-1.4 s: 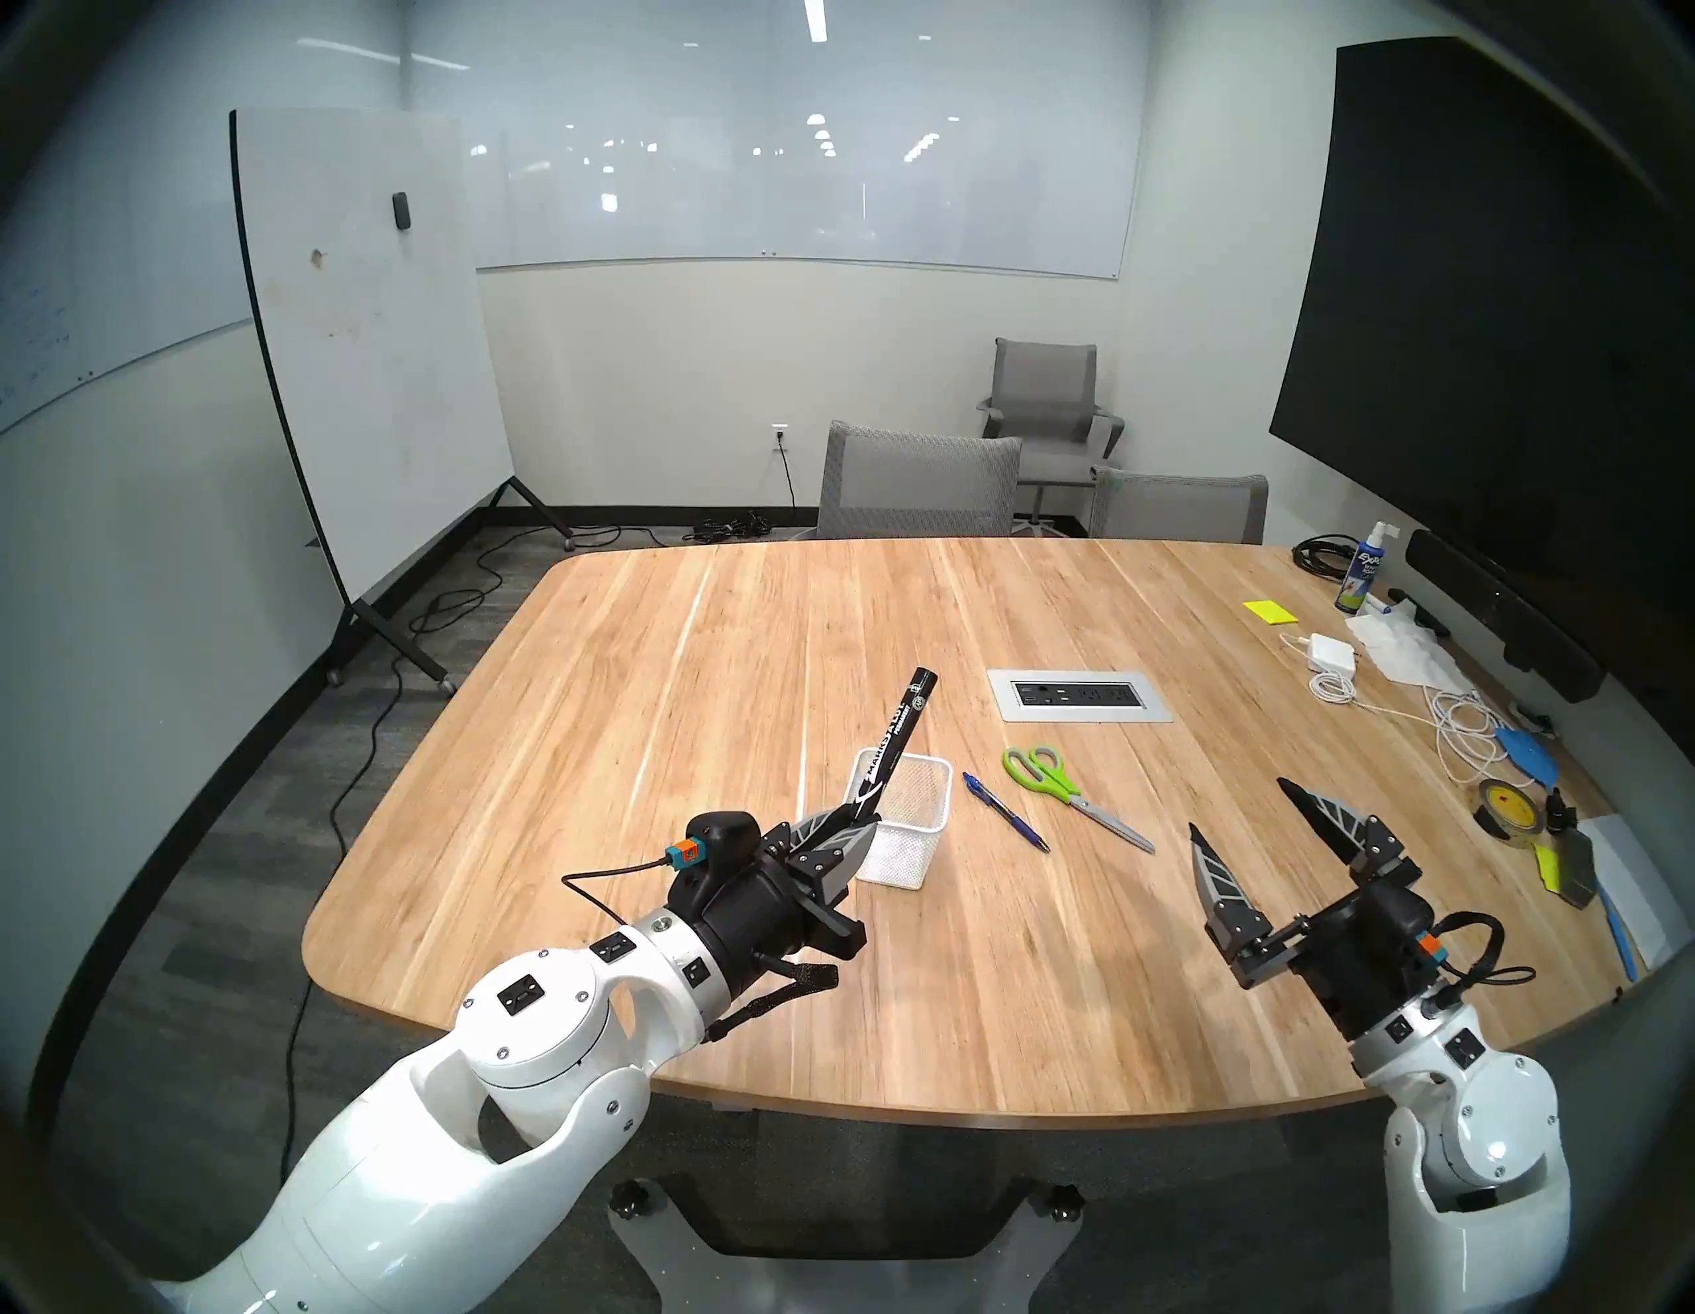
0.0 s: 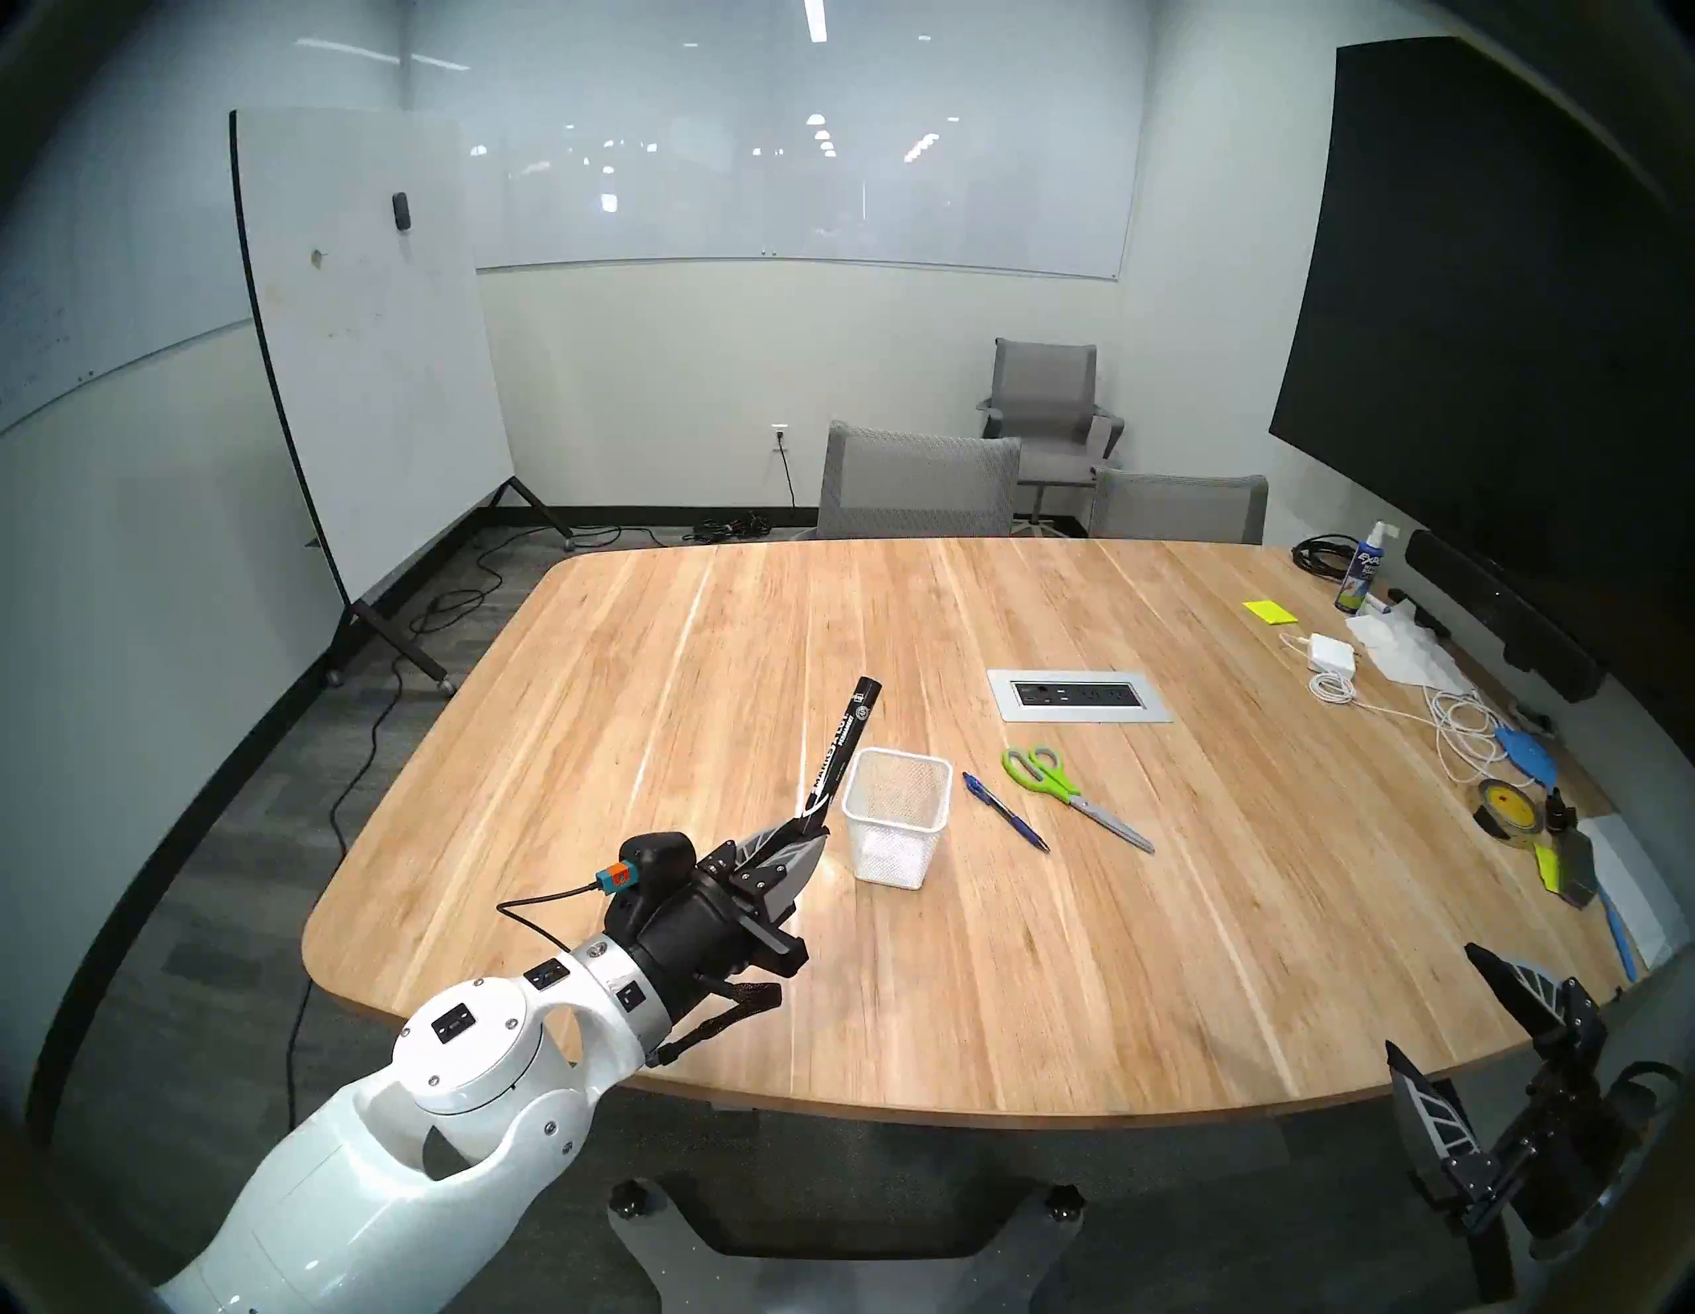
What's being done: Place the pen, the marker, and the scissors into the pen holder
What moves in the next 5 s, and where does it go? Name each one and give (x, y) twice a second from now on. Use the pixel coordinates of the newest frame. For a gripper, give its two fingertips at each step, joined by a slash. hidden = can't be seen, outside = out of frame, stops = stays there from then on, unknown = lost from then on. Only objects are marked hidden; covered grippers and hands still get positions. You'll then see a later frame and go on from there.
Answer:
black marker: (840, 755) (839, 757) (838, 759) (856, 769) (851, 752) (801, 730) (778, 732) stops
robot's left gripper: (811, 822)/(824, 827) (810, 821)/(824, 826) (802, 820)/(816, 825) (822, 844)/(836, 850) (843, 833)/(857, 839) (775, 796)/(788, 800) (756, 800)/(769, 803) stops
robot's right gripper: (1462, 953)/(1387, 1044) (1468, 974)/(1398, 1074) (1468, 975)/(1399, 1077) (1470, 973)/(1401, 1074) (1470, 972)/(1401, 1073) (1470, 972)/(1402, 1072) (1470, 972)/(1402, 1072) (1470, 971)/(1402, 1072) (1467, 975)/(1399, 1078) (1478, 970)/(1420, 1072) (1484, 958)/(1436, 1060)

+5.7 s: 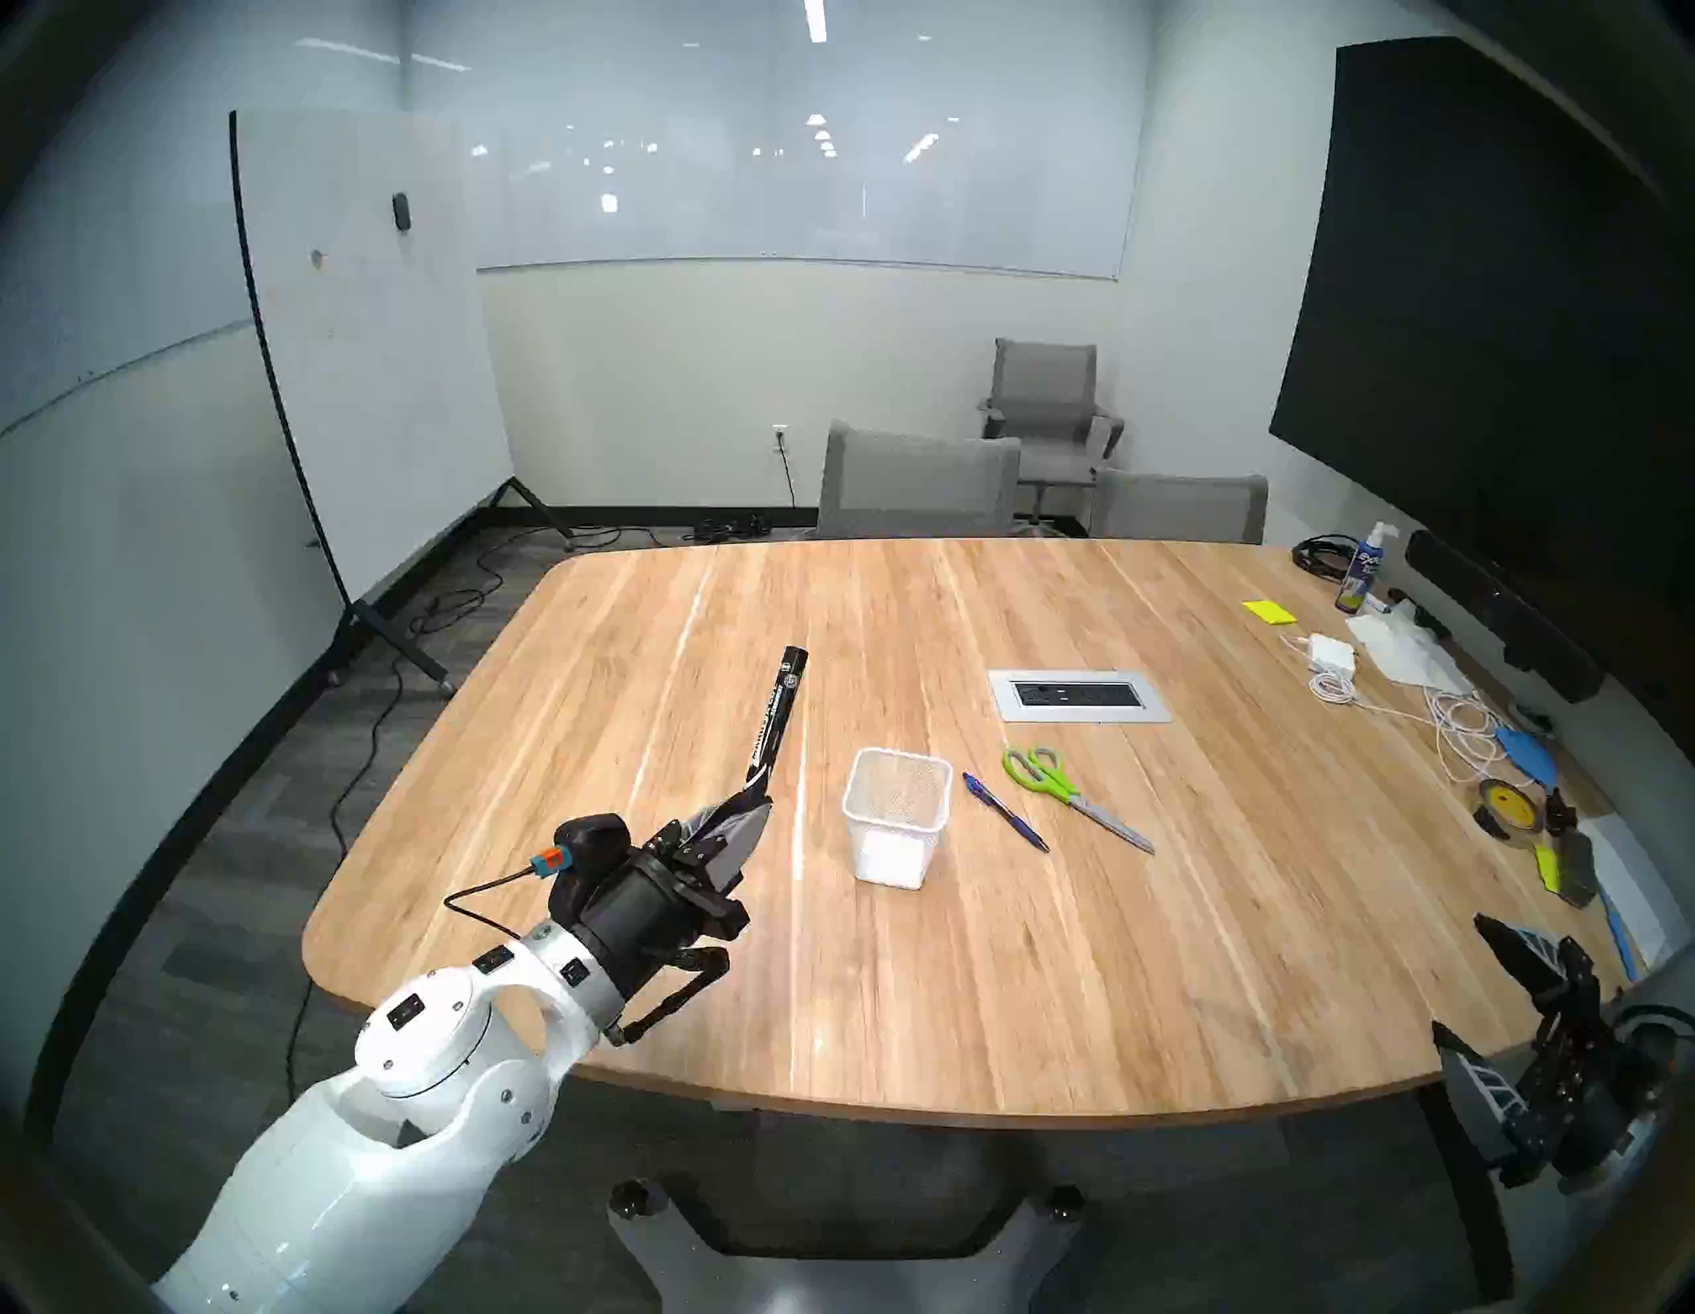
robot's right gripper: (1473, 933)/(1434, 1034) (1467, 914)/(1426, 1009) (1464, 899)/(1418, 991) (1373, 887)/(1329, 1000) (1216, 849)/(1192, 990) (1167, 807)/(1140, 913) (1127, 794)/(1095, 878) (1103, 792)/(1066, 868) (1101, 790)/(1060, 858) (1065, 787)/(1022, 859) (1024, 770)/(980, 842)

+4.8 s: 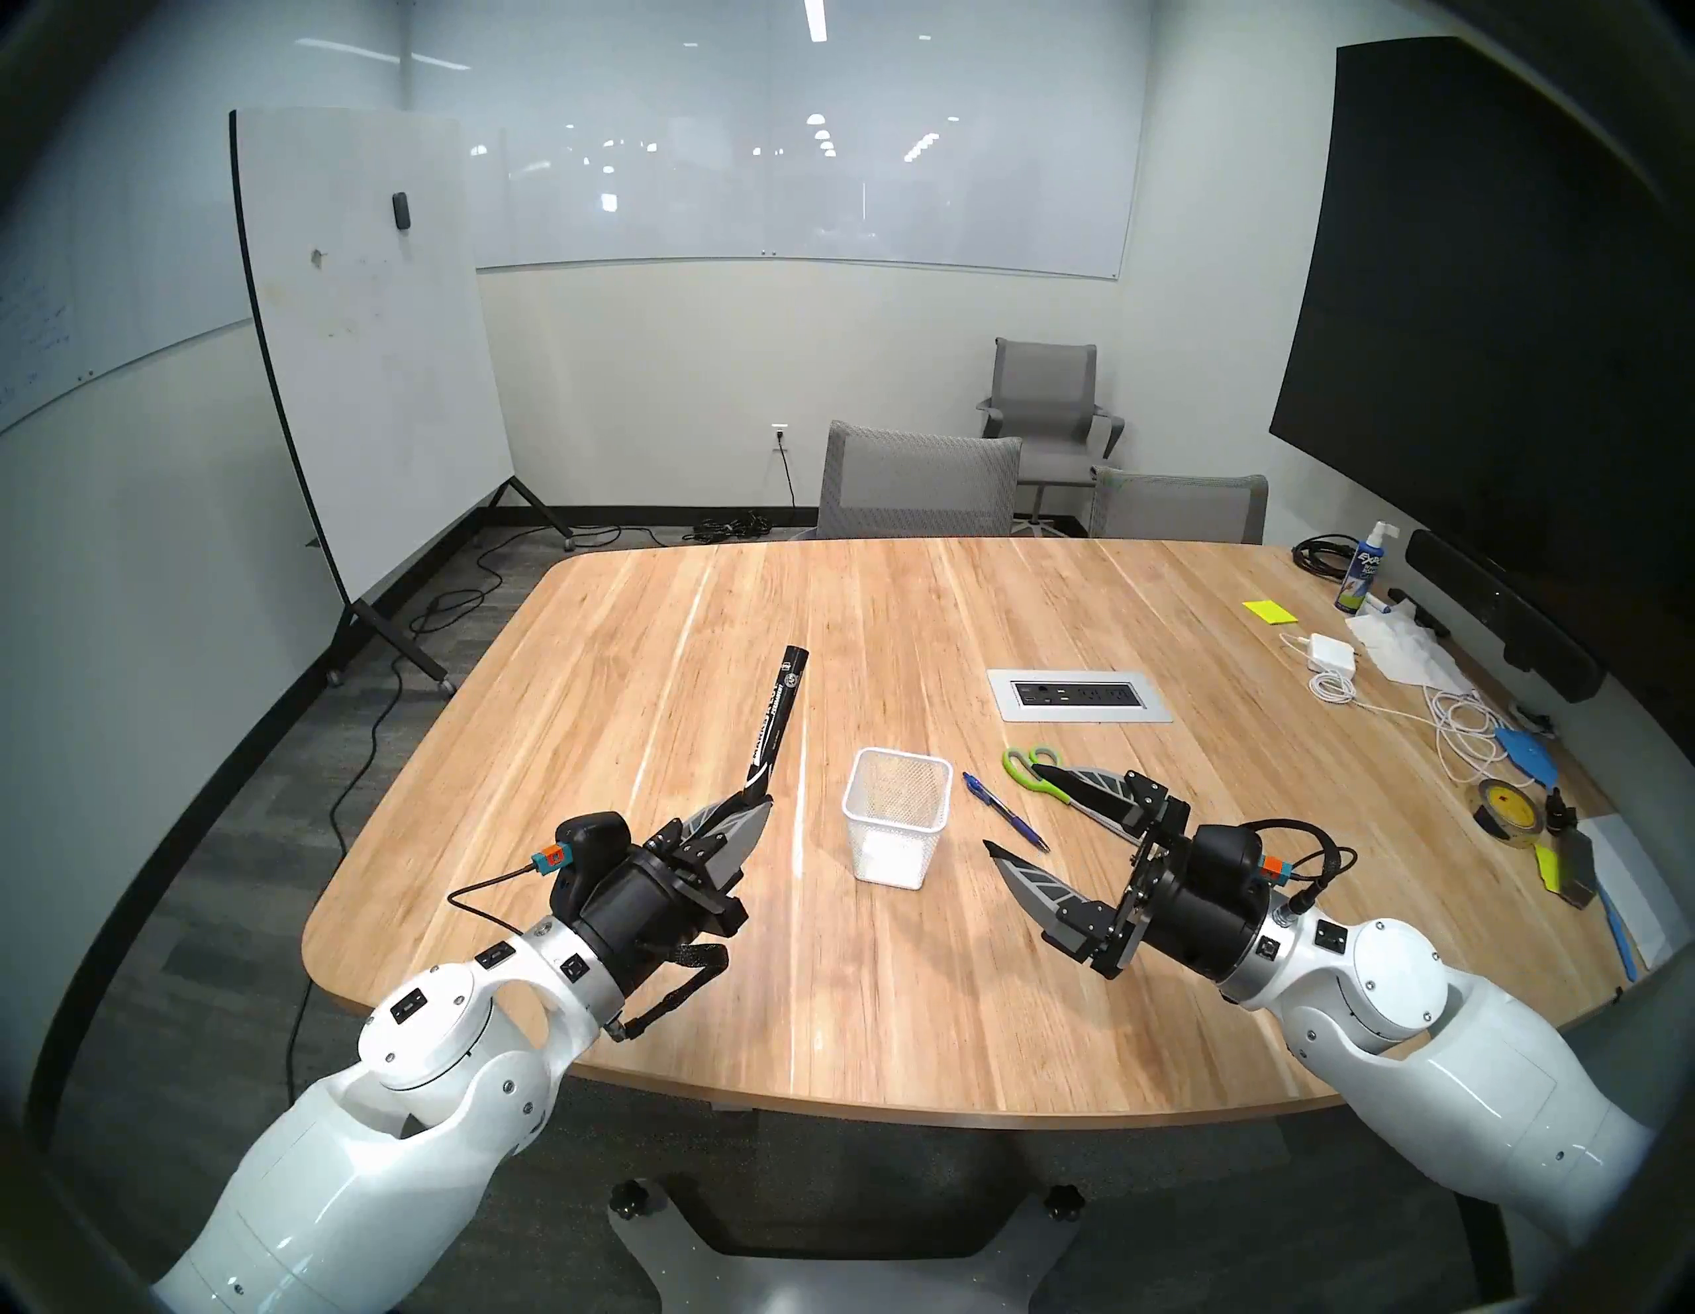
robot's right gripper: (1040, 777)/(995, 850) (978, 767)/(934, 840) (923, 748)/(882, 823) (942, 727)/(909, 807) (927, 731)/(907, 818) (928, 725)/(914, 811) (928, 722)/(916, 807) (923, 722)/(909, 806) (896, 727)/(881, 809) (894, 723)/(880, 804) (866, 729)/(854, 807)

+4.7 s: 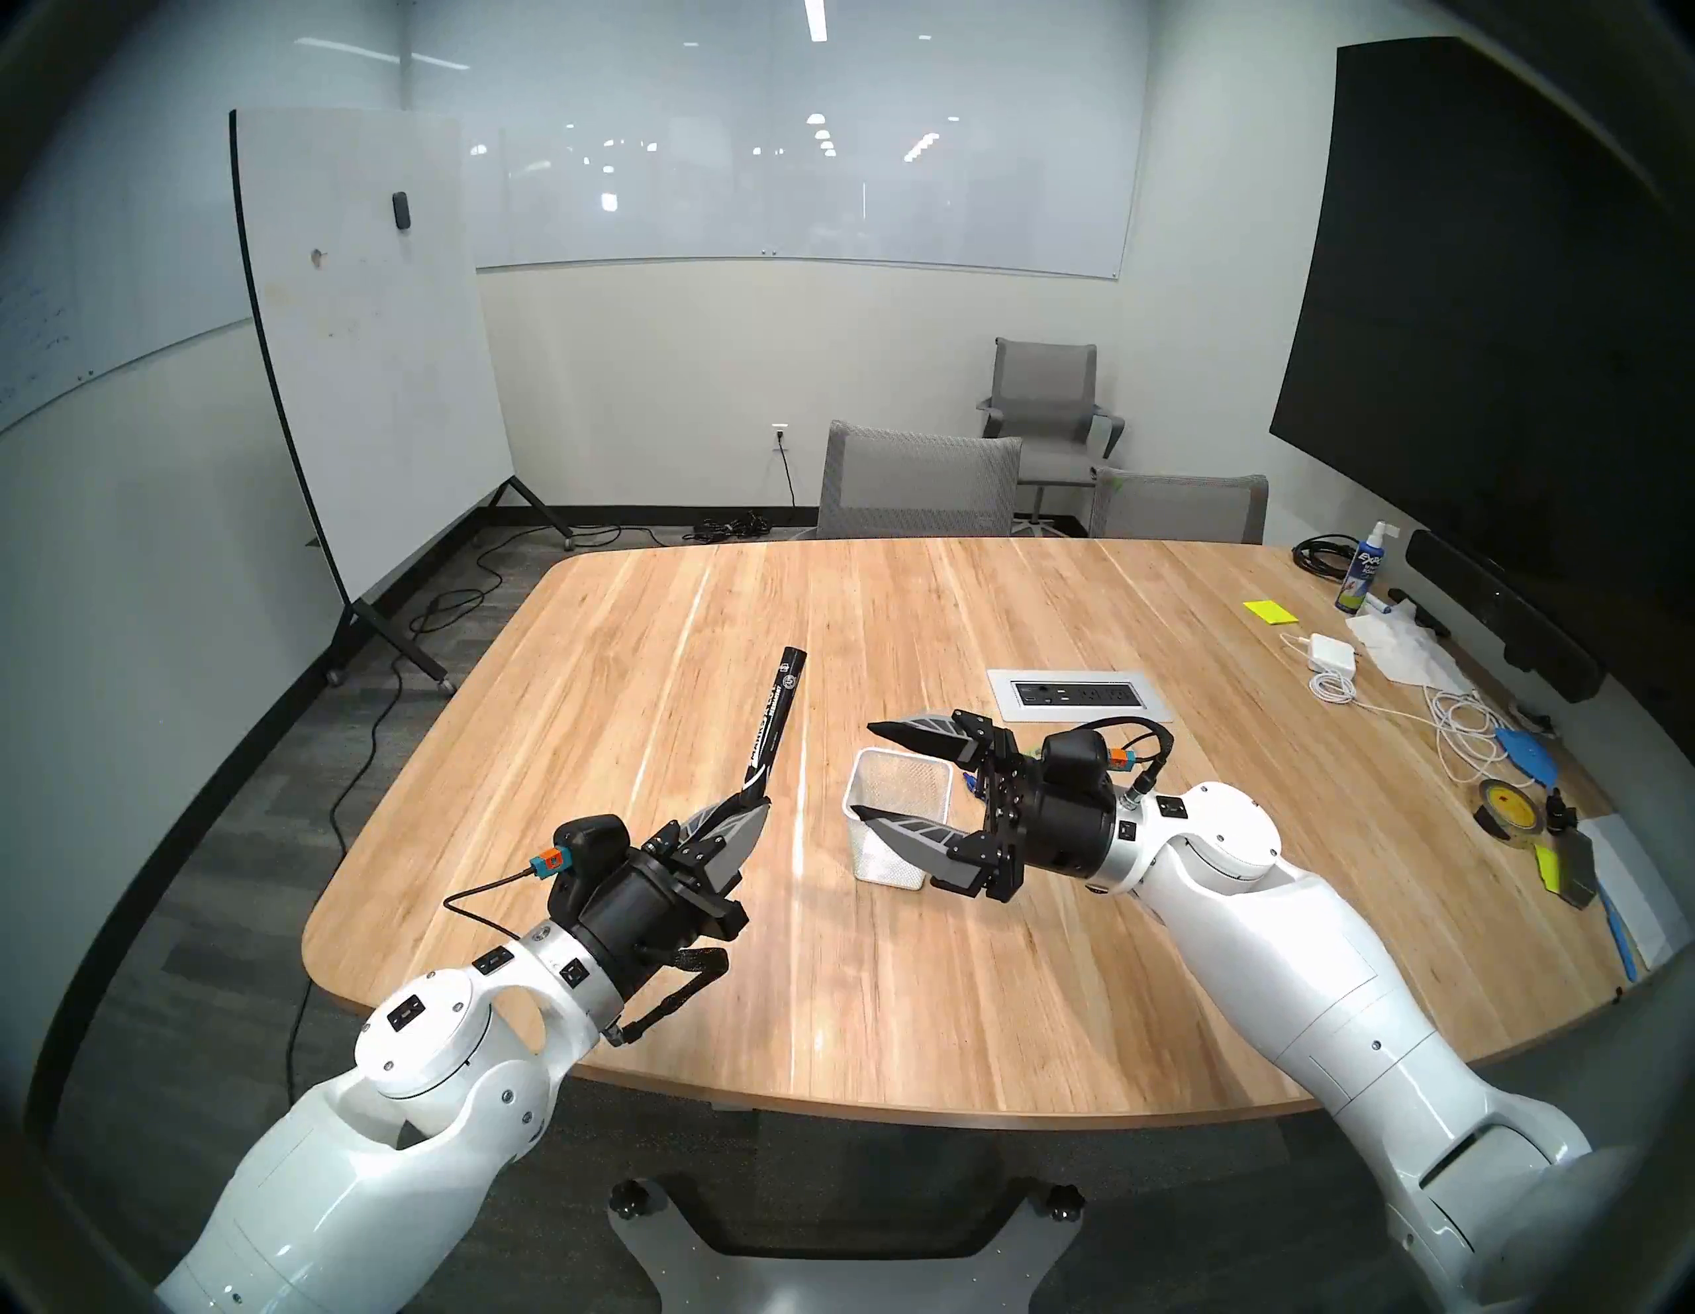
robot's right gripper: (878, 732)/(866, 812) (866, 722)/(855, 799) (858, 714)/(847, 783) (850, 707)/(841, 774) (838, 702)/(828, 764) (829, 690)/(819, 750) (807, 680)/(797, 741) (808, 670)/(796, 727) stops

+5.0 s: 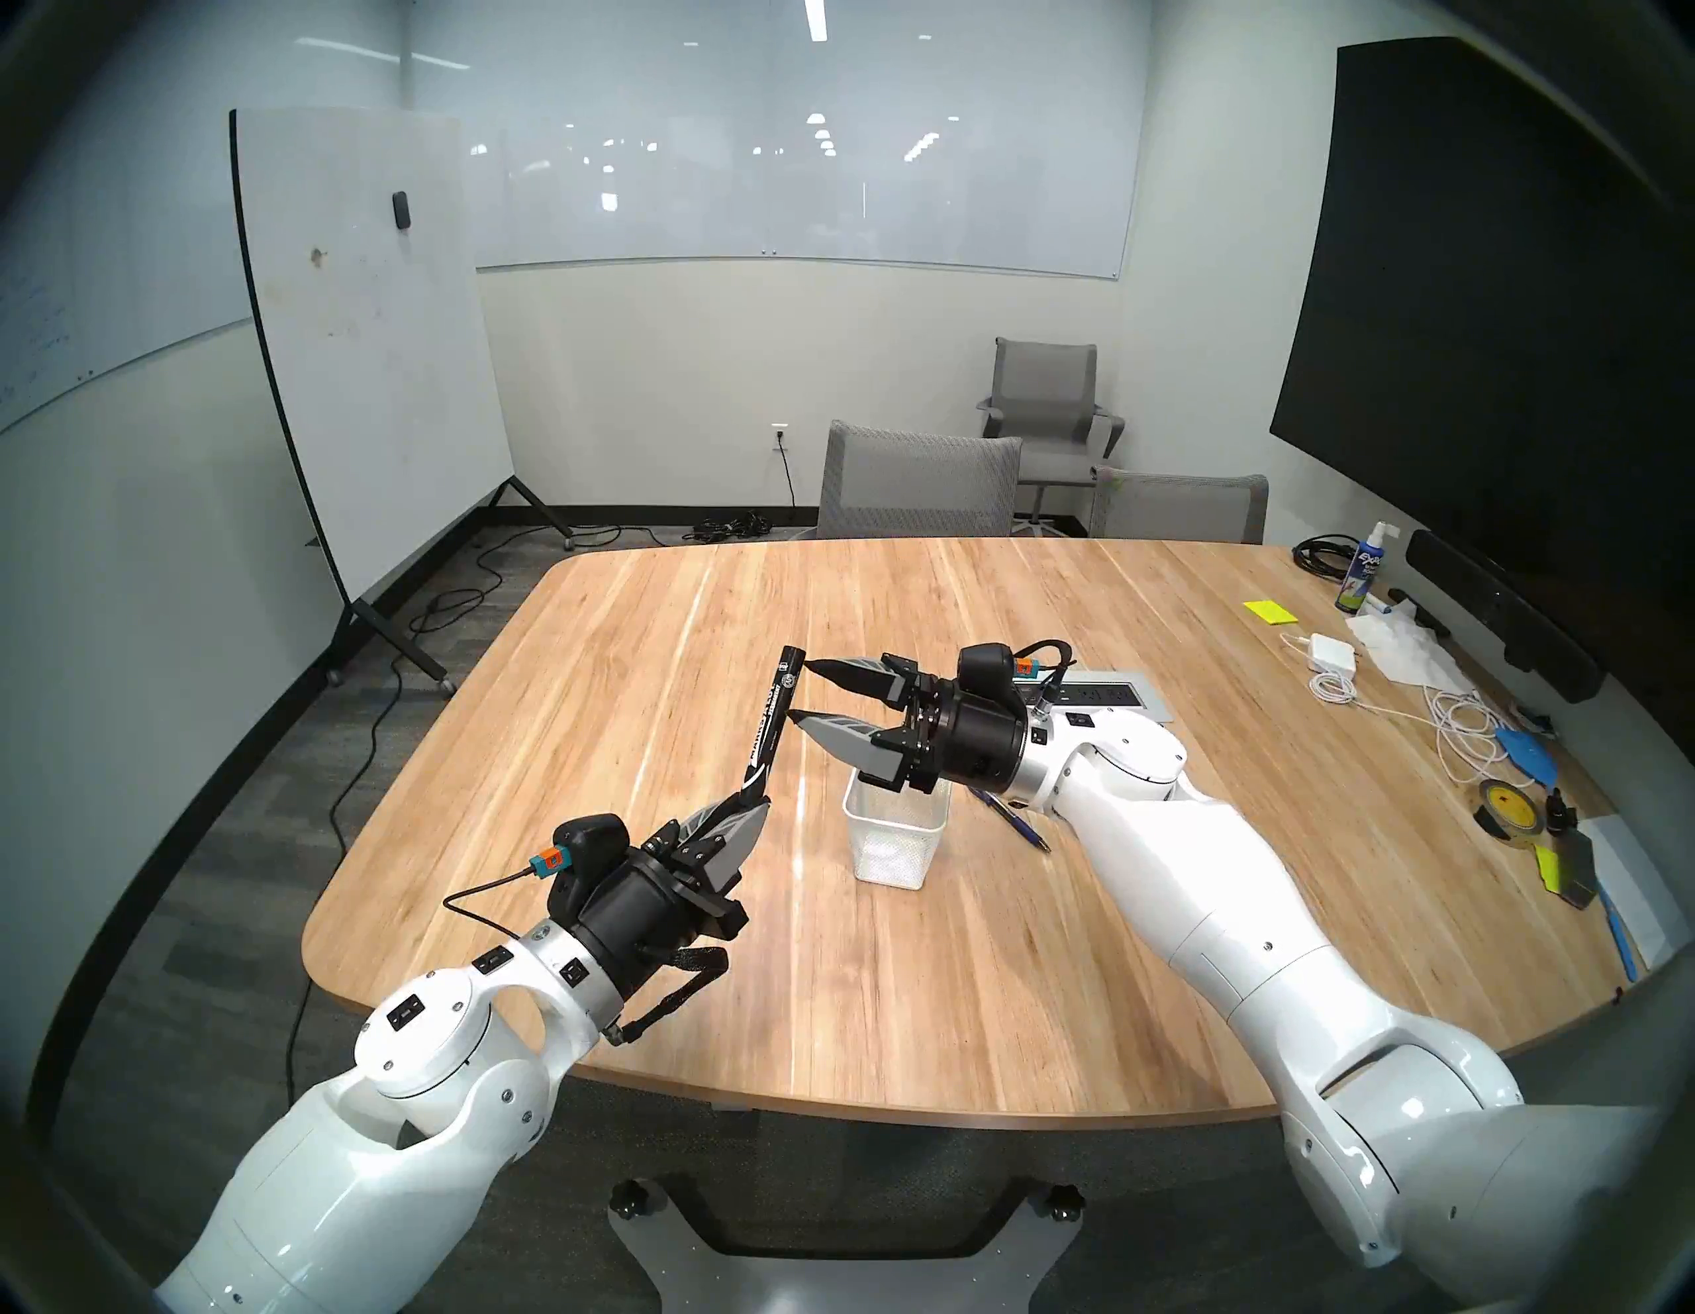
black marker: (771, 728) (771, 728) (771, 728) (771, 728) (771, 728) (740, 746) (728, 752) stops
robot's right gripper: (810, 669)/(796, 717) (802, 670)/(789, 717) (793, 670)/(780, 718) (792, 668)/(779, 716) (786, 666)/(772, 714) (781, 665)/(767, 714) (770, 684)/(770, 686) (786, 663)/(772, 720) (772, 671)/(759, 737) (760, 666)/(746, 733) (743, 671)/(729, 738)

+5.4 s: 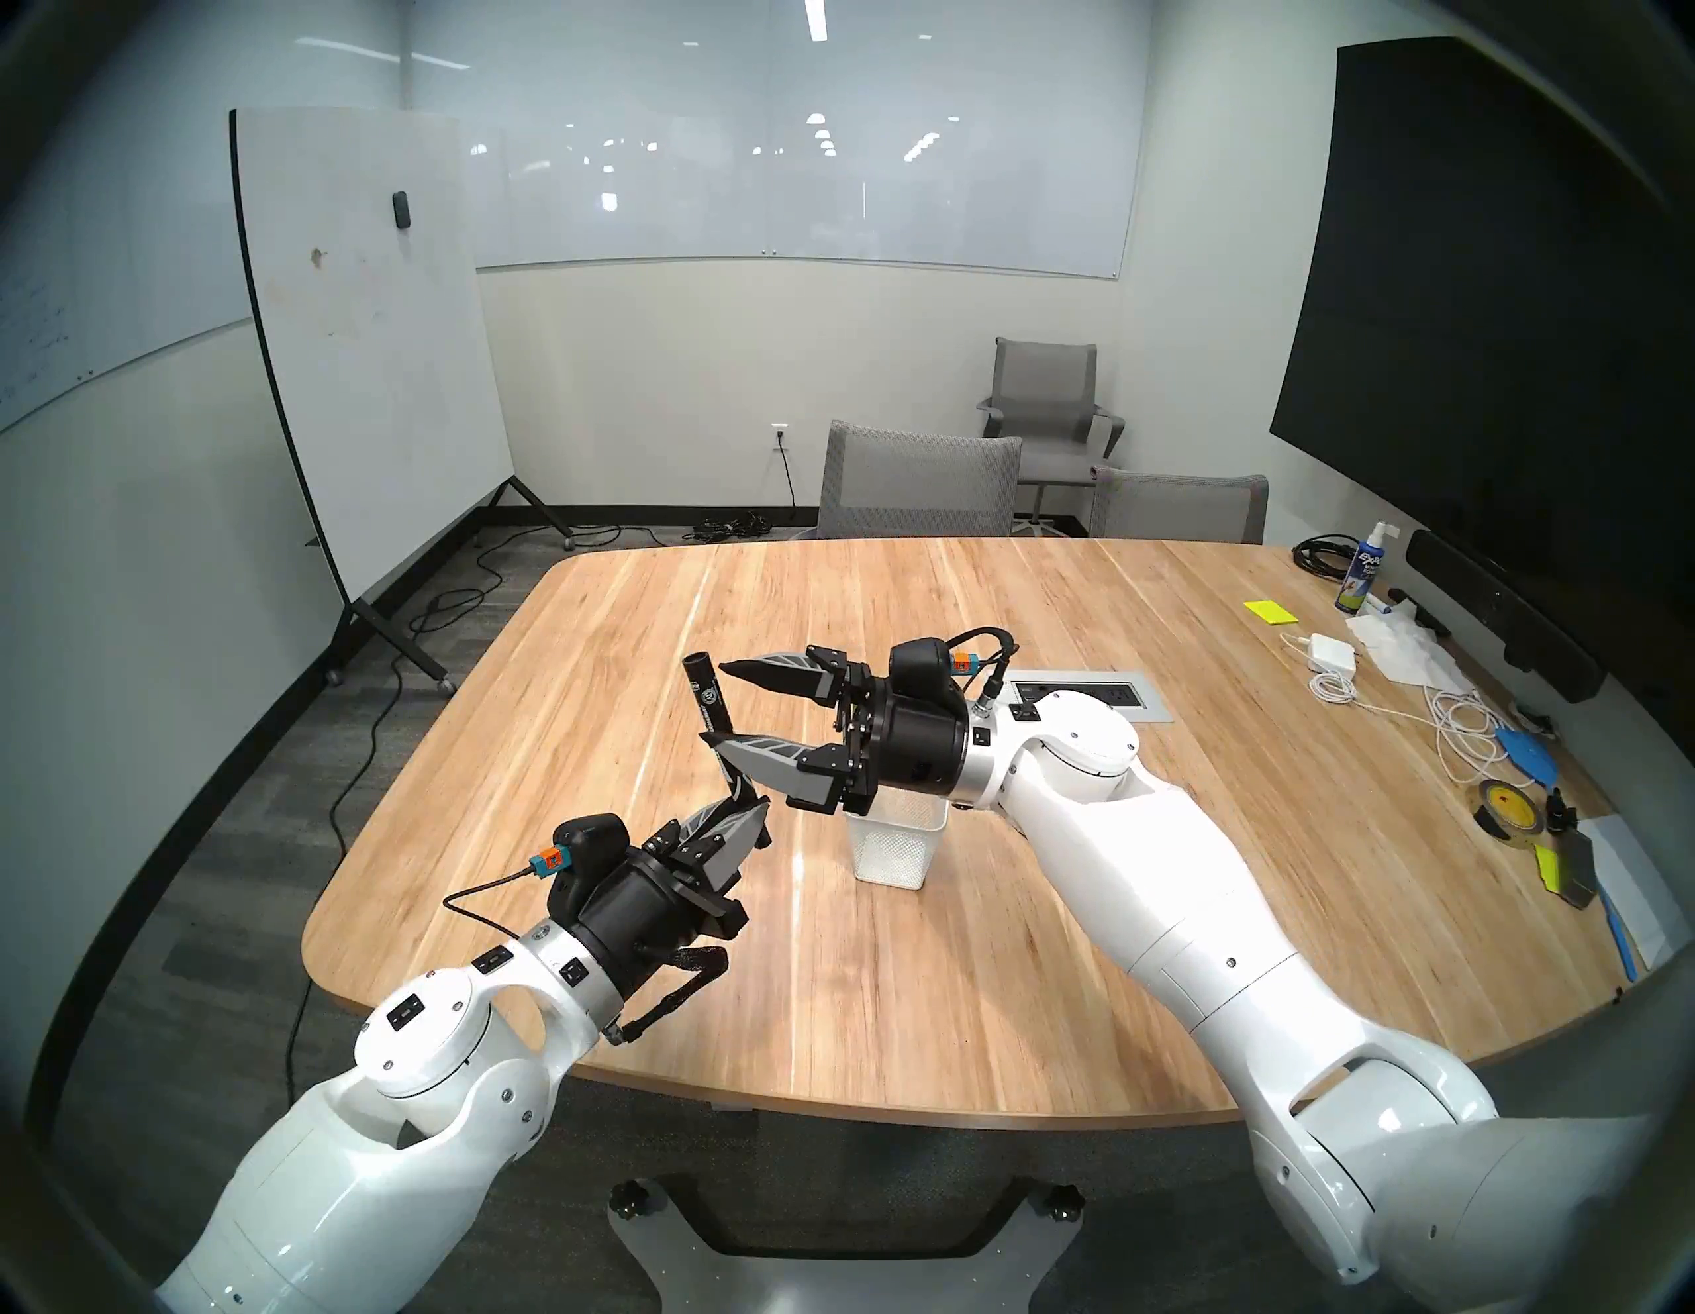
black marker: (728, 752) (728, 752) (728, 752) (726, 752) (731, 750) (739, 748) (743, 747) (744, 747) (749, 747) (768, 745) (787, 744)
robot's left gripper: (753, 794)/(765, 797) (753, 794)/(765, 797) (753, 794)/(765, 797) (753, 793)/(764, 795) (753, 791)/(764, 794) (753, 792)/(764, 794) (754, 793)/(766, 796) (753, 797)/(764, 800) (724, 791)/(787, 807) (728, 792)/(801, 810) (741, 814)/(814, 834)
robot's right gripper: (729, 673)/(715, 740) (715, 676)/(700, 744) (706, 679)/(691, 746) (696, 705)/(695, 711) (703, 701)/(702, 707) (716, 699)/(715, 706) (725, 699)/(724, 706) (726, 703)/(725, 710) (730, 705)/(729, 711) (746, 700)/(744, 706) (773, 699)/(772, 705)

